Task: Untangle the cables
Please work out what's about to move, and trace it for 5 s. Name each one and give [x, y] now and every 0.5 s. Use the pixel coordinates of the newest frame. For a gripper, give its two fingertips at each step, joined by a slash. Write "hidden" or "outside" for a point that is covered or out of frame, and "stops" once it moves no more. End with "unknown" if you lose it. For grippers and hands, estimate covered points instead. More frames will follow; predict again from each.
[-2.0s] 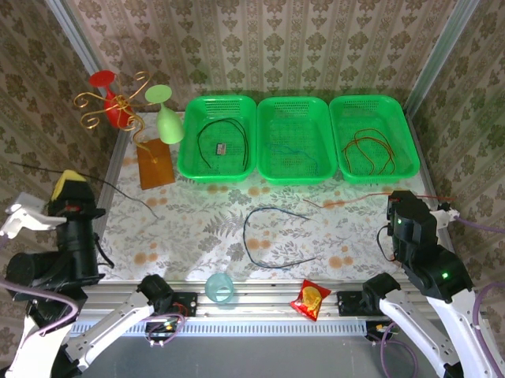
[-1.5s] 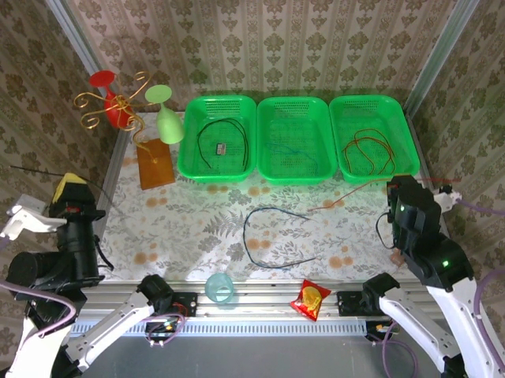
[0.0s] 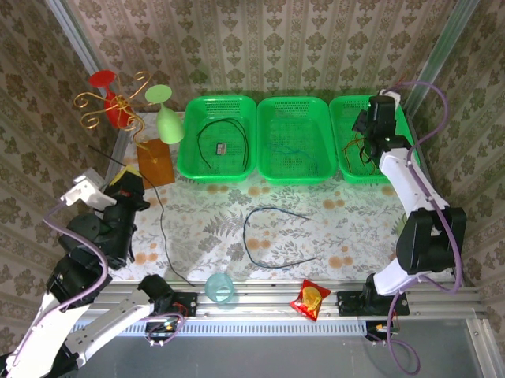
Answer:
black cable: [158, 209] [164, 206] [171, 202] [185, 173] [204, 104] [204, 97] [208, 118] [215, 148] [216, 159] stops
red cable: [377, 139] [374, 145] [371, 150] stops
robot's left gripper: [132, 167]/[132, 167] [139, 165]/[139, 165] [146, 159]/[146, 159] [170, 126]/[170, 126] [190, 62]/[190, 62] [177, 5]/[177, 5] [210, 72]/[210, 72] [217, 120]/[217, 120] [228, 142]/[228, 142] [230, 151]/[230, 151] [229, 149]/[235, 148]
robot's right gripper: [371, 116]/[371, 116] [364, 156]/[364, 156] [360, 159]/[372, 162] [366, 135]/[393, 144] [361, 151]/[387, 162] [358, 155]/[384, 166] [356, 155]/[382, 166] [355, 158]/[381, 169] [354, 161]/[380, 172] [353, 166]/[379, 177] [353, 166]/[378, 177]

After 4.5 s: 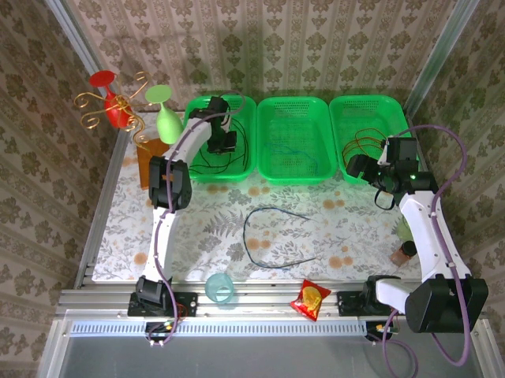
blue cable: [266, 236] [266, 236] [266, 236] [266, 236] [266, 236] [266, 236] [266, 235] [267, 234] [267, 232] [268, 228] [269, 223]
robot's left gripper: [230, 151]/[230, 151] [229, 149]/[234, 148] [224, 123]/[241, 123] [250, 165]/[266, 172] [248, 197]/[262, 203] [243, 196]/[259, 201] [238, 193]/[254, 197] [237, 196]/[252, 199] [234, 193]/[250, 196] [246, 182]/[259, 181] [252, 160]/[263, 160]
robot's right gripper: [353, 166]/[379, 177] [353, 166]/[378, 177] [347, 177]/[372, 187] [325, 214]/[346, 223] [313, 219]/[323, 231] [305, 214]/[310, 220] [308, 213]/[313, 219] [308, 214]/[310, 217] [309, 207]/[309, 207] [309, 184]/[309, 184] [296, 149]/[296, 149]

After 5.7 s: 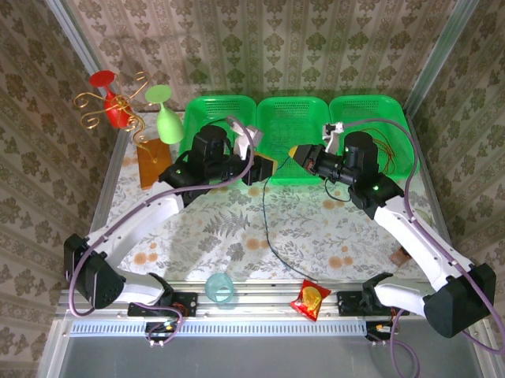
black cable: [275, 227] [274, 227] [276, 226] [280, 225] [279, 225] [281, 225] [280, 226] [279, 226] [279, 226] [279, 226] [290, 207]
blue cable: [270, 216] [270, 216] [273, 215] [278, 214] [276, 214] [278, 215] [276, 216] [276, 217] [276, 217] [275, 217] [293, 202]
robot's left gripper: [271, 161]/[276, 164] [281, 161]/[286, 166] [284, 164]/[287, 168] [281, 159]/[286, 166] [284, 161]/[288, 167] [286, 163]/[286, 163] [280, 162]/[280, 162] [279, 162]/[279, 162] [279, 162]/[279, 162] [279, 162]/[279, 162] [273, 151]/[273, 151]
robot's right gripper: [290, 152]/[290, 152] [287, 154]/[288, 155] [284, 154]/[285, 154] [284, 154]/[284, 154] [284, 155]/[284, 156] [283, 155]/[284, 155] [284, 150]/[292, 156] [291, 153]/[303, 159] [291, 156]/[301, 161] [287, 163]/[289, 164] [306, 150]/[307, 150]

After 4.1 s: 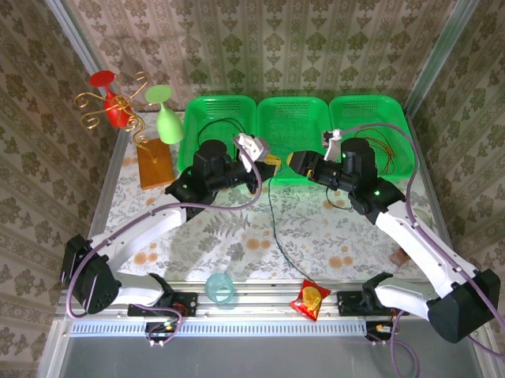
black cable: [279, 226] [279, 226] [293, 202] [290, 168] [268, 142] [252, 144] [233, 153] [220, 163] [207, 174] [197, 174] [137, 216]
blue cable: [275, 217] [275, 217] [297, 199] [311, 171] [317, 149] [325, 148] [335, 154] [346, 162] [358, 181] [363, 169] [404, 198]
robot's left gripper: [279, 162]/[279, 162] [279, 162]/[279, 162] [268, 147]/[268, 147] [232, 129]/[232, 129] [202, 130]/[202, 130] [172, 139]/[172, 139] [141, 150]/[141, 150] [106, 168]/[106, 168] [78, 178]/[78, 178] [67, 181]/[67, 181] [59, 187]/[59, 187]
robot's right gripper: [288, 158]/[298, 162] [288, 165]/[289, 165] [313, 145]/[314, 145] [347, 134]/[347, 134] [375, 131]/[376, 132] [392, 138]/[392, 138] [409, 143]/[410, 144] [432, 156]/[433, 157] [443, 161]/[444, 161] [448, 163]/[449, 164] [460, 175]/[461, 176]

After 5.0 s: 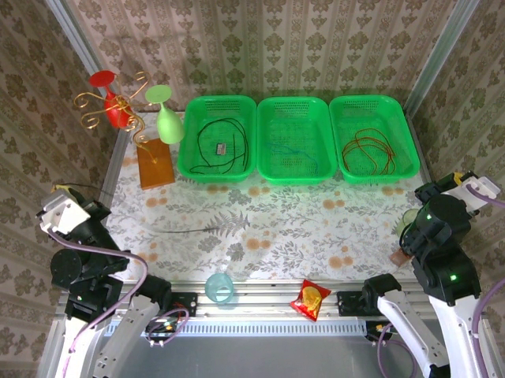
black cable: [221, 163] [221, 163] [221, 163] [221, 163] [221, 163] [221, 163] [221, 163] [221, 160] [222, 155] stops
black cable: [137, 216] [140, 197] [145, 157] [172, 102] [189, 81] [209, 113] [216, 144] stops
blue cable: [404, 198] [394, 197] [373, 186] [350, 175] [350, 189] [367, 200] [352, 198] [341, 178] [333, 154] [318, 135] [293, 122]
robot's left gripper: [59, 187]/[59, 187] [86, 173]/[86, 173] [127, 119]/[127, 119] [144, 53]/[144, 53] outside [187, 26]/[187, 26] [222, 128]/[222, 128] [215, 147]/[229, 150] [213, 97]/[234, 104] [207, 159]/[229, 166] [201, 185]/[223, 191]
robot's right gripper: [460, 175]/[461, 176] [443, 167]/[444, 167] [405, 139]/[406, 139] [395, 133]/[395, 133] [402, 144]/[402, 144] [401, 145]/[402, 145] [400, 145]/[401, 146] [400, 147]/[400, 147] [394, 118]/[394, 118] [366, 44]/[366, 44] [328, 39]/[328, 39]

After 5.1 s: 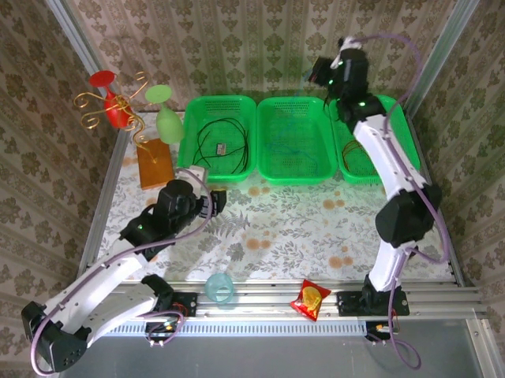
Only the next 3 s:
blue cable: [288, 120] [287, 142] stops
robot's left gripper: [199, 186]/[221, 190] [195, 186]/[218, 189] [173, 186]/[205, 190] [135, 188]/[168, 184] [131, 184]/[161, 177] [149, 189]/[177, 187] [146, 180]/[173, 177]
robot's right gripper: [319, 60]/[319, 61] [296, 153]/[297, 153] [302, 127]/[332, 125] [329, 192]/[357, 188] [346, 182]/[375, 185] [342, 174]/[369, 177] [341, 174]/[369, 176]

